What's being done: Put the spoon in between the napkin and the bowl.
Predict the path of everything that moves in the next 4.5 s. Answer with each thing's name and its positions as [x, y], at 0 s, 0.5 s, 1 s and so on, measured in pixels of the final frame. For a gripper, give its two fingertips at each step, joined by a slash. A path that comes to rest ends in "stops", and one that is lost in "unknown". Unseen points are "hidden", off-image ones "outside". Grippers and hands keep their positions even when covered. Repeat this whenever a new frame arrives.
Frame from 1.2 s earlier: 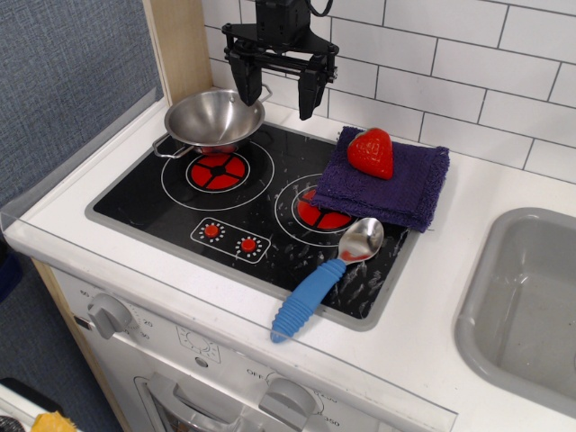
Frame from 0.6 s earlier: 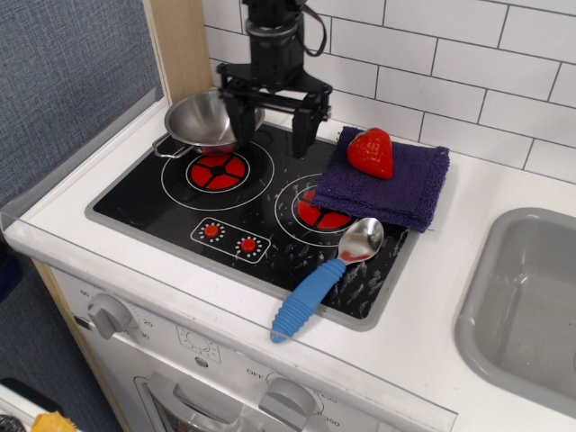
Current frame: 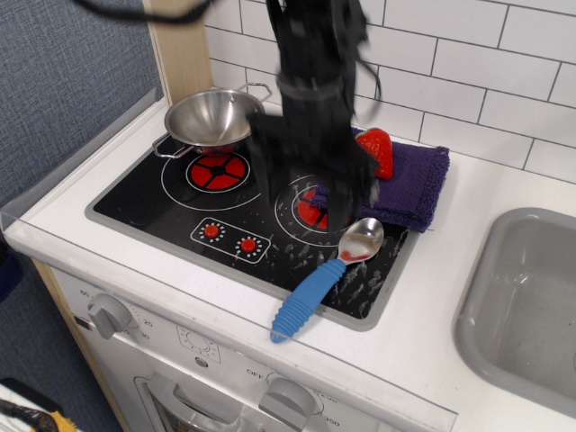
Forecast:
blue-handled spoon: [326, 277] [326, 277] [335, 282] [329, 255] [308, 200] [299, 164] [293, 163] stops
black robot gripper: [269, 206]/[336, 229] [282, 280]/[340, 317] [296, 297]/[334, 324] [290, 270]/[321, 288] [272, 217]/[306, 230] [271, 180]/[302, 191] [267, 173]/[297, 184] [260, 177]/[301, 188] [251, 165]/[303, 179] [239, 150]/[293, 167]

